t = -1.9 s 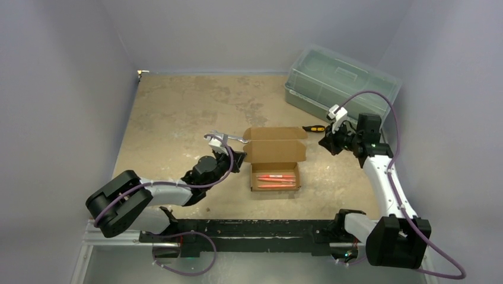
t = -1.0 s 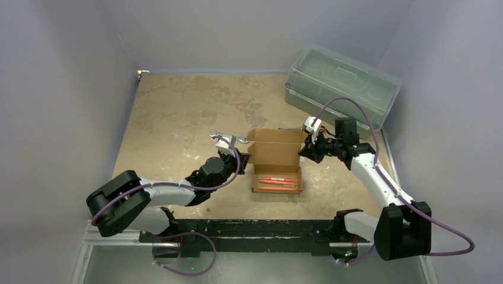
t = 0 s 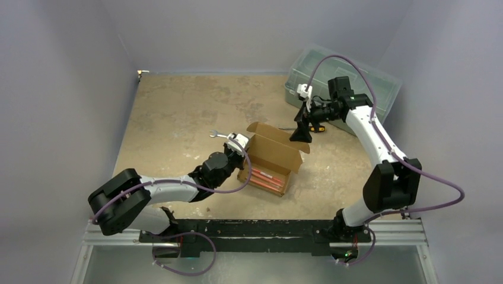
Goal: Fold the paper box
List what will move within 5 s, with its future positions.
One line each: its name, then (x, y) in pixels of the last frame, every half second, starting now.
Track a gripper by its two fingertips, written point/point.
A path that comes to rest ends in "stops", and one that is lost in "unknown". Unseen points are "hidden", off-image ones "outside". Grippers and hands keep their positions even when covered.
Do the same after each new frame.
brown cardboard box with red pens: (273, 158) (273, 158) (274, 159) (277, 161) (279, 163) (279, 165) (279, 165) (280, 167) (280, 168) (281, 170) (283, 172)
robot's left gripper: (249, 145)/(249, 146) (250, 145)/(250, 145) (250, 145)/(251, 146) (231, 139)/(244, 147) (227, 151)/(240, 156) (241, 153)/(251, 160) (247, 153)/(256, 161) (249, 153)/(257, 164) (253, 159)/(258, 168) (254, 162)/(259, 170) (260, 158)/(264, 168)
robot's right gripper: (290, 139)/(294, 120) (279, 141)/(282, 131) (277, 140)/(277, 140) (280, 142)/(280, 142) (281, 146)/(281, 146) (279, 147)/(279, 147) (279, 148)/(279, 148) (277, 153)/(277, 153) stops

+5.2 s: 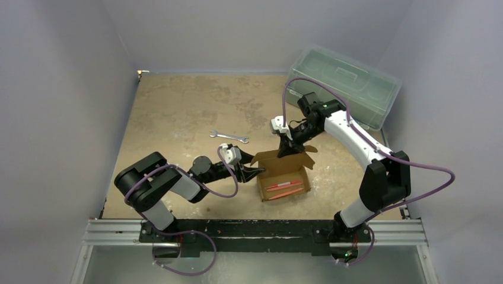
robot's left gripper: (262, 159)/(265, 168) (262, 159)/(265, 168) (262, 160)/(265, 168) (260, 159)/(264, 168) (259, 161)/(264, 169) (259, 162)/(264, 170) (258, 167)/(263, 174) stops
robot's right gripper: (278, 157)/(277, 156) (279, 159)/(278, 156) (283, 165)/(279, 149) (307, 150)/(313, 131) (325, 142)/(328, 140) (320, 158)/(320, 157) (312, 170)/(313, 167) (311, 170)/(312, 164) (321, 174)/(321, 159) (296, 145)/(295, 119) (281, 145)/(279, 131)

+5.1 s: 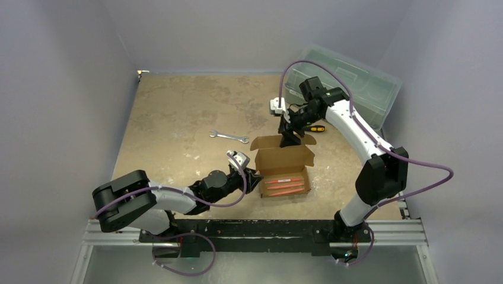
brown cardboard box with red pens: (284, 165) (284, 166) (284, 169) (284, 172) (284, 174) (285, 175) (285, 178) (286, 180) (285, 183) (284, 183) (277, 177)
robot's left gripper: (258, 171)/(263, 175) (258, 170)/(263, 175) (244, 165)/(255, 174) (233, 165)/(245, 175) (244, 162)/(253, 172) (252, 167)/(259, 178) (253, 171)/(259, 182) (260, 170)/(265, 181) (259, 173)/(264, 184) (257, 168)/(263, 181) (254, 165)/(260, 182)
robot's right gripper: (280, 146)/(279, 133) (280, 144)/(280, 139) (283, 148)/(283, 148) (284, 153)/(284, 152) (283, 155)/(283, 154) (283, 157)/(283, 156) (283, 164)/(283, 163) (282, 162)/(282, 162) (283, 169)/(283, 169) stops

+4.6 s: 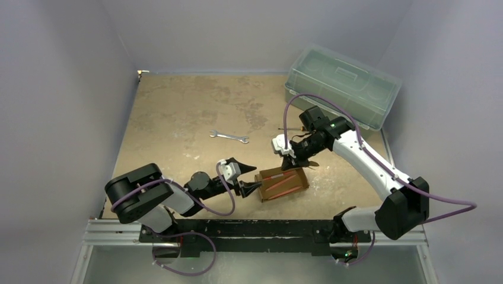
brown cardboard box with red pens: (284, 183) (274, 175) (269, 167) (270, 162) (270, 162) (270, 165) (270, 168) (266, 167) stops
robot's left gripper: (258, 168)/(264, 181) (252, 163)/(259, 181) (250, 168)/(257, 185) (238, 156)/(250, 170) (252, 152)/(261, 167) (259, 158)/(261, 162) (260, 164)/(260, 164) (252, 169)/(252, 170) (249, 168)/(250, 168) stops
robot's right gripper: (282, 169)/(282, 169) (282, 169)/(281, 168) (278, 163)/(278, 162) (279, 154)/(279, 153) (276, 156)/(276, 156) (276, 157)/(276, 156) (275, 162)/(273, 151) (299, 136)/(306, 125) (295, 142)/(305, 126) (295, 155)/(297, 133) (292, 152)/(291, 134)

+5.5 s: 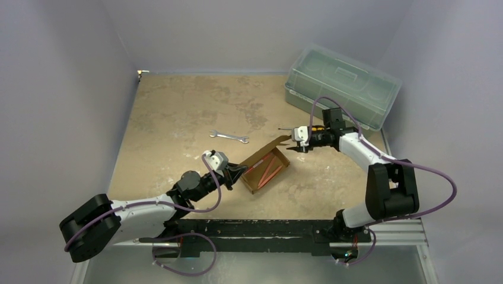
robot's left gripper: (247, 165)/(248, 166) (246, 164)/(246, 164) (245, 163)/(246, 163) (245, 162)/(245, 162) (245, 161)/(246, 162) (245, 161)/(246, 162) (246, 161)/(246, 162) (245, 164)/(246, 164) (246, 166)/(246, 166) (250, 169)/(250, 169) (251, 170)/(255, 174)
robot's right gripper: (286, 148)/(286, 139) (285, 146)/(284, 143) (284, 143)/(284, 143) (282, 142)/(282, 141) (280, 143)/(280, 142) (279, 144)/(280, 144) (277, 147)/(277, 147) (282, 153)/(282, 151) (286, 154)/(287, 146) (286, 160)/(285, 135) (272, 169)/(267, 152)

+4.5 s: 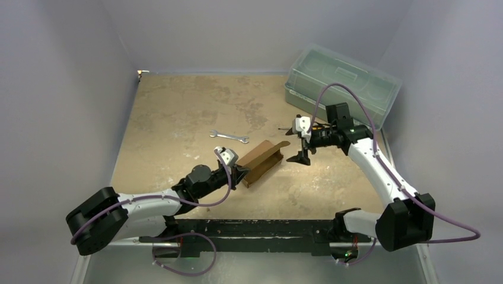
robot's left gripper: (250, 169)/(250, 169) (251, 170)/(255, 174) (248, 169)/(258, 178) (241, 158)/(255, 164) (244, 157)/(255, 162) (241, 152)/(255, 159) (221, 173)/(238, 173) (228, 170)/(244, 165) (233, 171)/(248, 166) stops
robot's right gripper: (286, 160)/(285, 135) (272, 169)/(267, 153) (275, 172)/(273, 169) (277, 178)/(275, 174) (272, 163)/(272, 162) (273, 163)/(273, 163) (272, 161)/(272, 161) (277, 151)/(280, 143) (279, 151)/(285, 147) (277, 153)/(282, 151) (280, 151)/(282, 151)

